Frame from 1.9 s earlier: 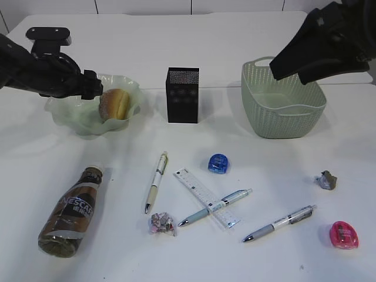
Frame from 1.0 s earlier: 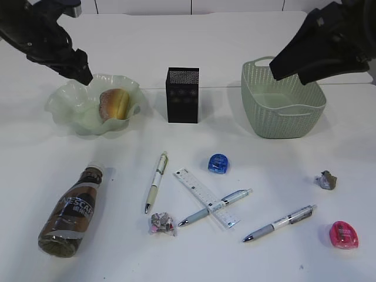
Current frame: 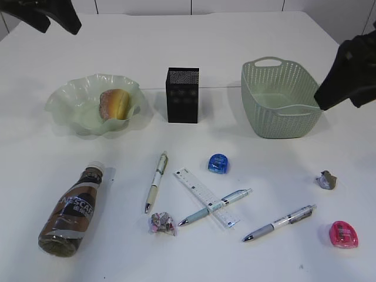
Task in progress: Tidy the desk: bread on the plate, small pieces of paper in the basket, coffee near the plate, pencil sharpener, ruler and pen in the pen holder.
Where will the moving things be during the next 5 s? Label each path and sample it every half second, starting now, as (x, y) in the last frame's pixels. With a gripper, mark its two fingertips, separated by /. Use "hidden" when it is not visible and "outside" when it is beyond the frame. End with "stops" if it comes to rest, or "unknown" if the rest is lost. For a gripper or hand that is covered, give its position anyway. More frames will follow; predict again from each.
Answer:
robot's left gripper: (48, 23)/(74, 23) outside (25, 34)/(58, 29) (0, 94)/(35, 90) outside/(25, 87) stops
robot's right gripper: (319, 101)/(349, 99) (357, 94)/outside (371, 132)/outside (372, 138)/outside outside (347, 160)/outside (326, 162)/(359, 159) (321, 172)/(352, 169) (317, 177)/(347, 173) (316, 180)/(346, 175) (317, 181)/(347, 177)

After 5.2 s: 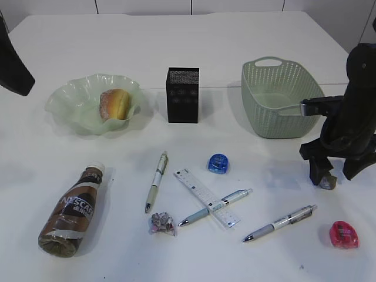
grey-brown crumpled paper ball: (327, 180) (327, 180) (327, 181) (328, 182) (329, 186) (331, 187) (333, 182) (330, 157) (324, 102) (321, 65) (319, 50)
robot's left gripper: outside/(25, 87) outside/(25, 87) outside/(25, 87) outside/(27, 86) outside/(28, 86) outside/(28, 86) stops
robot's right gripper: (317, 181)/(347, 177) (316, 185)/(346, 181) (316, 183)/(344, 179) (323, 182)/(336, 180) (324, 184)/(333, 183) (327, 184)/(331, 184) (332, 184)/(335, 183) (326, 162)/(329, 162) (320, 92)/(323, 92) (320, 54)/(323, 54) (317, 43)/(321, 43)

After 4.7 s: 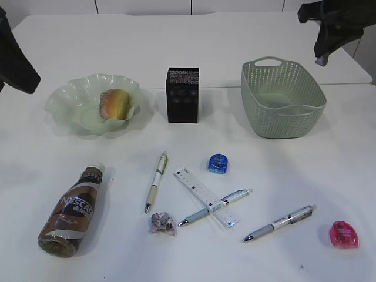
grey-brown crumpled paper ball: (321, 59) (316, 45) (303, 60) (295, 76) (292, 78) hidden hidden hidden hidden hidden hidden
robot's left gripper: (1, 90)/(31, 85) (1, 90)/(31, 85) (1, 90)/(31, 85) (1, 90)/(31, 85) (1, 90)/(31, 85) (1, 90)/(31, 85) outside/(17, 71) outside outside outside outside
robot's right gripper: (319, 52)/(323, 52) (315, 36)/(319, 36) (302, 53)/(305, 53) (293, 71)/(296, 71) (287, 74)/(299, 74) (270, 65)/(293, 67) (263, 48)/(286, 51) (263, 10)/(286, 16) (218, 9)/(245, 7) (184, 117)/(208, 103) (175, 135)/(195, 116)

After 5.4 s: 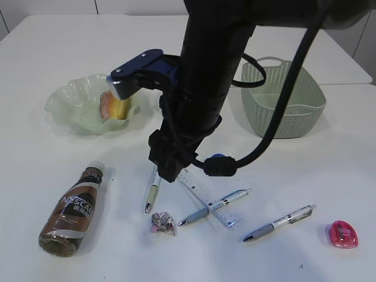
robot's right gripper: (166, 176)/(184, 152) (165, 196)/(181, 171) (157, 201)/(175, 178) (147, 218)/(170, 194) (148, 227)/(171, 203) (147, 228)/(169, 205) (147, 231)/(170, 208) (148, 232)/(170, 209) (147, 231)/(170, 208) (146, 231)/(169, 208) (147, 229)/(167, 210)

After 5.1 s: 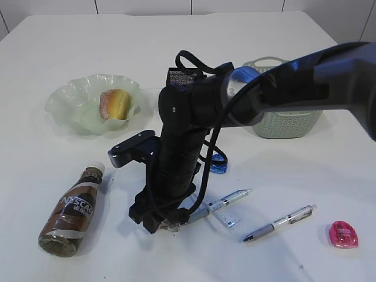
pink and white crumpled paper ball: (166, 223) (169, 229) (173, 222) (180, 173) (187, 124) (203, 82) (255, 67) (301, 55) (298, 75) hidden hidden
robot's right gripper: (149, 228)/(166, 212) (158, 228)/(164, 222) (161, 221)/(165, 218) (142, 172)/(146, 169) (143, 124)/(147, 122) (205, 67)/(209, 66) (263, 52)/(267, 51) (299, 49)/(303, 49) (290, 63)/(305, 61) (287, 60)/(310, 58) (310, 11)/(337, 10)

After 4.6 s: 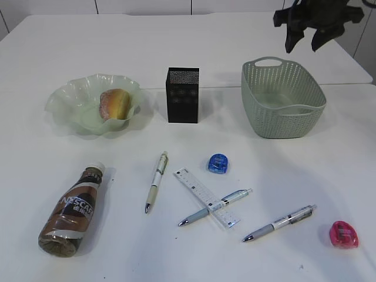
robot's left gripper: outside outside outside outside outside/(42, 103) (35, 159)/(75, 156) (60, 173)/(97, 174) (61, 182)/(96, 184) (66, 192)/(99, 195) (67, 191)/(100, 194) (68, 201)/(101, 204)
robot's right gripper: (291, 45)/(315, 43) outside outside outside outside stops

